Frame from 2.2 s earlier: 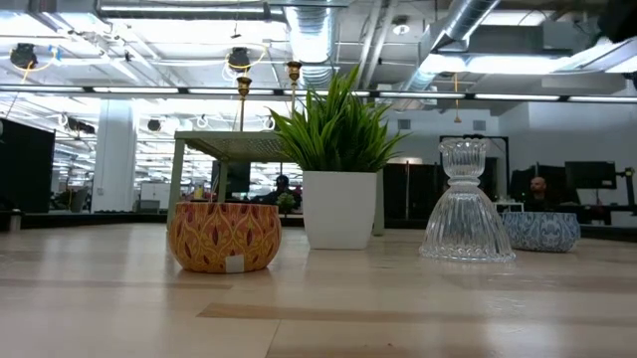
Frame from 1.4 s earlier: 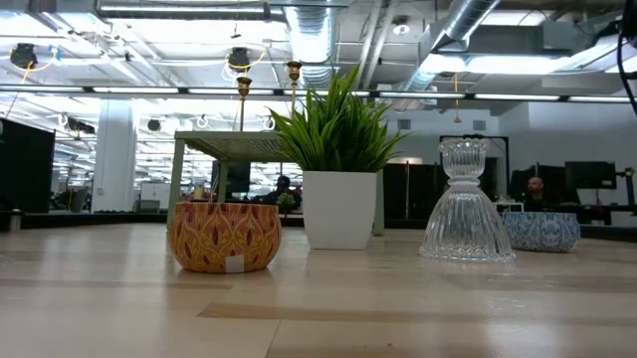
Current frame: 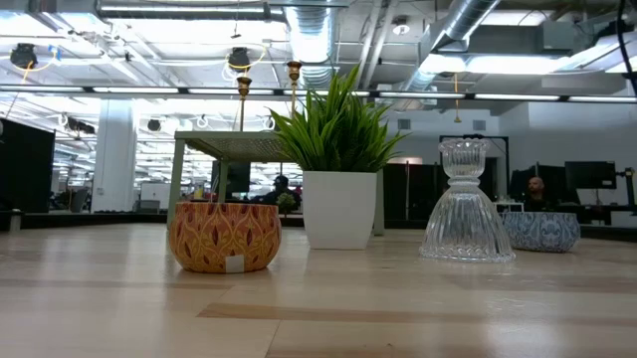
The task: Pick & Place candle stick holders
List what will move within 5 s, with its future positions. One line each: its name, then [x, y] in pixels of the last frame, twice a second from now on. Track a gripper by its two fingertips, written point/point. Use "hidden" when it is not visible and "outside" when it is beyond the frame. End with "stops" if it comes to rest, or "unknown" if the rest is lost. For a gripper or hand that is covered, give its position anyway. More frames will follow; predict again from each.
gold metal candlestick: hidden hidden hidden hidden hidden hidden hidden hidden hidden [585, 132] [484, 108]
robot's right gripper: outside outside outside outside outside outside outside outside outside outside [400, 3]/[401, 3]

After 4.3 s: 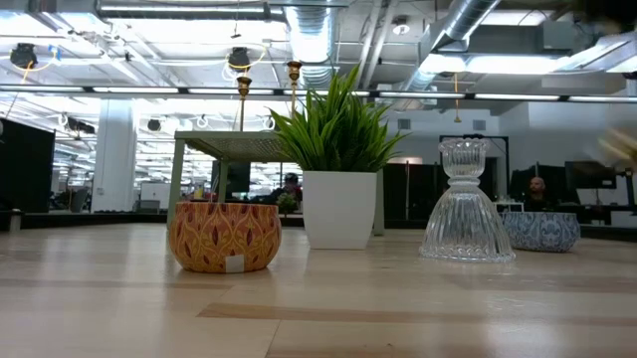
gold metal candlestick: [625, 141] [524, 118] [424, 94] [342, 77] [338, 83] stops
robot's right gripper: [580, 10]/[579, 11] outside [351, 34]/[351, 34] [332, 73]/[332, 73] [331, 84]/[331, 84] [329, 86]/[330, 87] [328, 84]/[334, 88] [374, 58]/[381, 66] [493, 67]/[495, 84] [512, 74]/[503, 105] [522, 71]/[481, 108]

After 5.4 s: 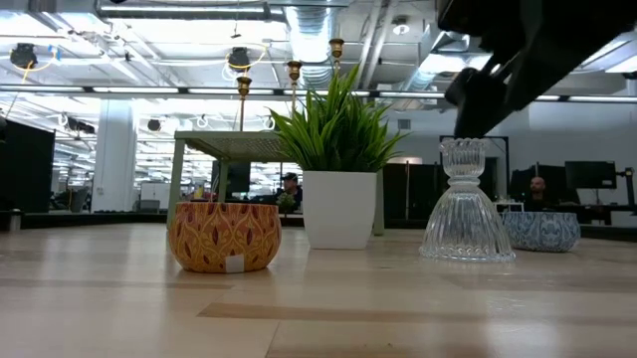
ribbed clear glass candle holder: [466, 203] [466, 203] [469, 203] [468, 182] [458, 131] [411, 85] [309, 48] [236, 86] [239, 105] [244, 110] [245, 112]
robot's right gripper: [509, 107]/[457, 149] [483, 157]/[440, 185] [472, 191]/[443, 204] [454, 190]/[441, 197] [467, 147]/[455, 160] [394, 61]/[398, 74] [292, 33]/[299, 41] [226, 73]/[236, 78] [228, 90]/[238, 93] [235, 103]/[244, 106] [231, 108]/[243, 110]

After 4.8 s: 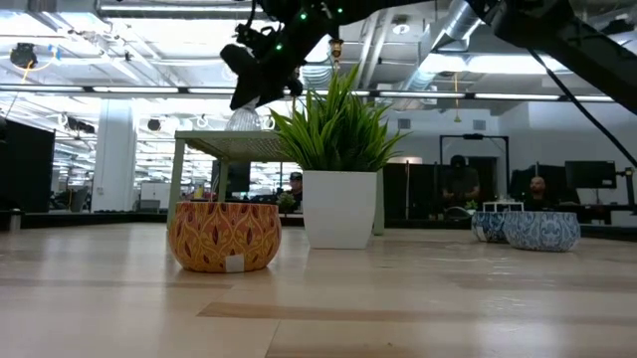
robot's left gripper: outside outside [189, 9]/outside [213, 88]/[225, 80] [248, 72]/[254, 66] [280, 89]/[280, 89] [269, 93]/[269, 93] [254, 103]/[255, 103] [250, 107]/[250, 107] [243, 106]/[243, 106] [268, 103]/[268, 103]
robot's right gripper: [233, 107]/[243, 109] [228, 104]/[243, 107] [256, 27]/[274, 39] outside outside outside outside stops

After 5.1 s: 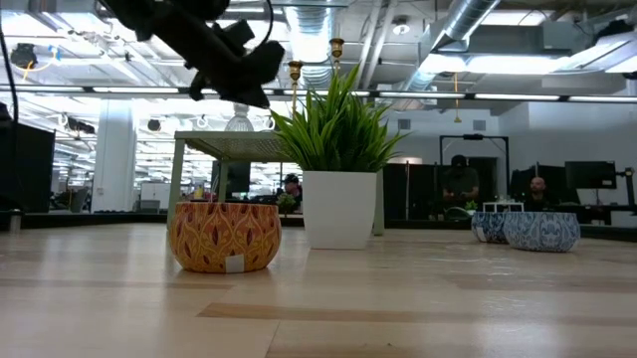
robot's left gripper: [271, 108]/[271, 108] [265, 109]/[265, 109] [261, 112]/[261, 111] [256, 111]/[256, 111] [251, 99]/[251, 99] [207, 29]/[208, 28] outside outside outside outside outside

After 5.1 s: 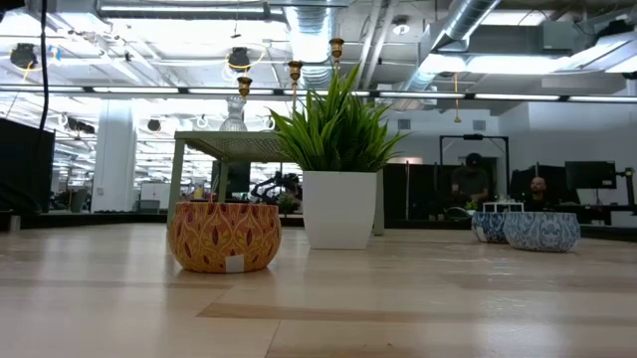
ribbed clear glass candle holder: hidden hidden hidden hidden hidden hidden hidden hidden [53, 111] [183, 67] [253, 60]
robot's left gripper: outside outside outside outside outside outside outside outside [48, 65]/[49, 63] [169, 23]/[171, 21] [237, 33]/[238, 32]

